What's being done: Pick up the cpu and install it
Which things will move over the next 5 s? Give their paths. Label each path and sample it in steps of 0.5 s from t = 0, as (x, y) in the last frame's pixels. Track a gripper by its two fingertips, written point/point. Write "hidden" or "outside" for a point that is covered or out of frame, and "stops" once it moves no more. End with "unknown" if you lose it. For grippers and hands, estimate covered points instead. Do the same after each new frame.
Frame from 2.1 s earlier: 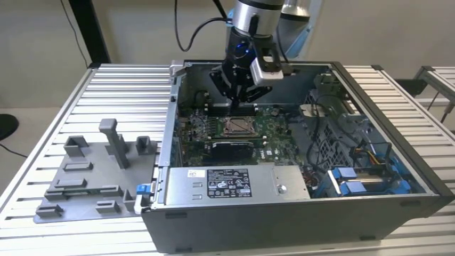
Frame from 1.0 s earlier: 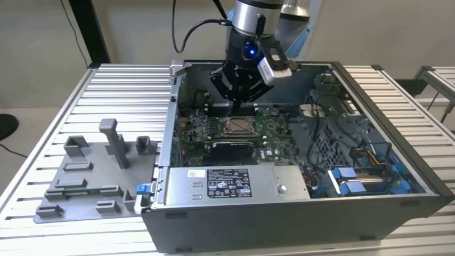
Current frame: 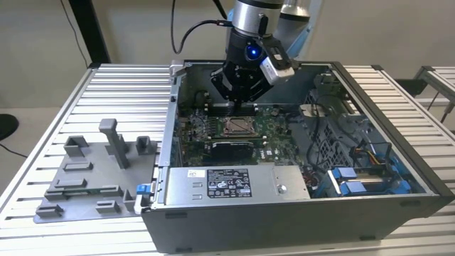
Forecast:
gripper: (234, 114)/(234, 114) (235, 114)/(235, 114) (235, 114)/(235, 114) (234, 111)/(234, 111) (233, 106)/(233, 106) (232, 101)/(232, 101) (232, 96)/(232, 96) (230, 96)/(230, 96) (227, 97)/(227, 97) (225, 98)/(225, 98) (223, 99)/(223, 99)

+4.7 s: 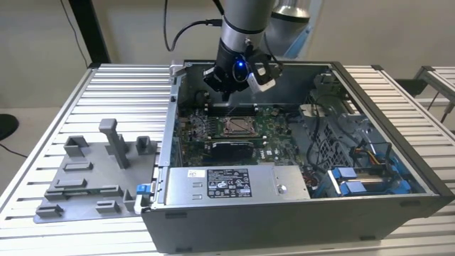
gripper: (224, 99)/(224, 99) (222, 100)/(222, 100) (222, 98)/(222, 98) (222, 99)/(222, 99) (222, 102)/(222, 102) (221, 102)/(221, 102) (221, 104)/(221, 104) stops

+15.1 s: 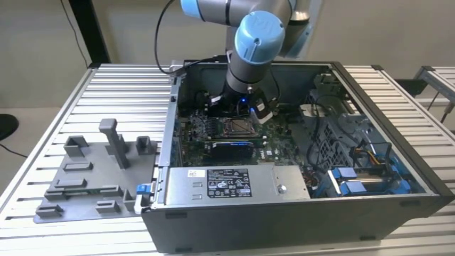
gripper: (229, 115)/(229, 115) (230, 115)/(230, 115) (230, 115)/(230, 115) (231, 115)/(231, 115) (231, 116)/(231, 116) (231, 114)/(231, 114) (231, 109)/(231, 109) (232, 103)/(232, 103) (232, 106)/(232, 106) (233, 110)/(233, 110) (233, 105)/(233, 105)

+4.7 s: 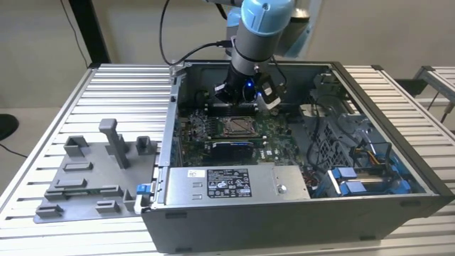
gripper: (233, 108)/(233, 108) (233, 103)/(233, 103) (234, 104)/(234, 104) (236, 105)/(236, 105) (237, 108)/(237, 108) (239, 112)/(239, 112) (241, 115)/(241, 115) stops

